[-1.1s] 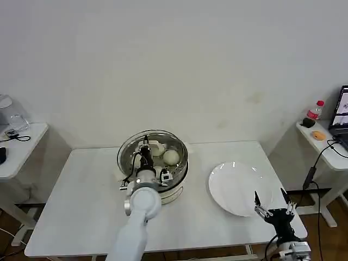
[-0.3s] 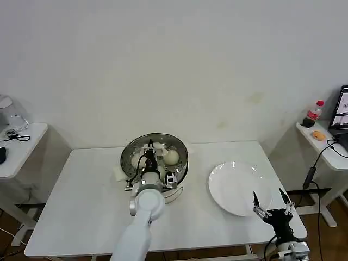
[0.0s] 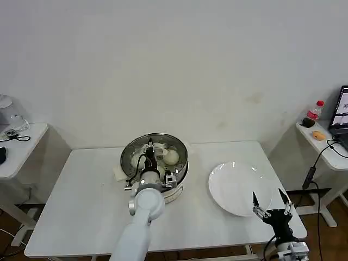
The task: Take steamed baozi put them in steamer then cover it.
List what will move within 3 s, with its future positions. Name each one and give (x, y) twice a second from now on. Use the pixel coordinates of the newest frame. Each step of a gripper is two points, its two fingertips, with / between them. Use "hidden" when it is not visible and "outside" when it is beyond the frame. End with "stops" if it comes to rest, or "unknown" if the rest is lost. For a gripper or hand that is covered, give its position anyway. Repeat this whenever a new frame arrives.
robot's left gripper: (153, 134)/(156, 147) (153, 134)/(157, 148) (147, 140)/(155, 154) (103, 164)/(125, 171) (73, 191)/(98, 191) (66, 197)/(91, 195) (68, 204)/(93, 202)
robot's right gripper: (256, 190)/(278, 187) (255, 190)/(277, 188) (256, 192)/(278, 189) (253, 195)/(274, 192) (250, 202)/(271, 198) (246, 204)/(266, 200) (243, 203)/(263, 199)

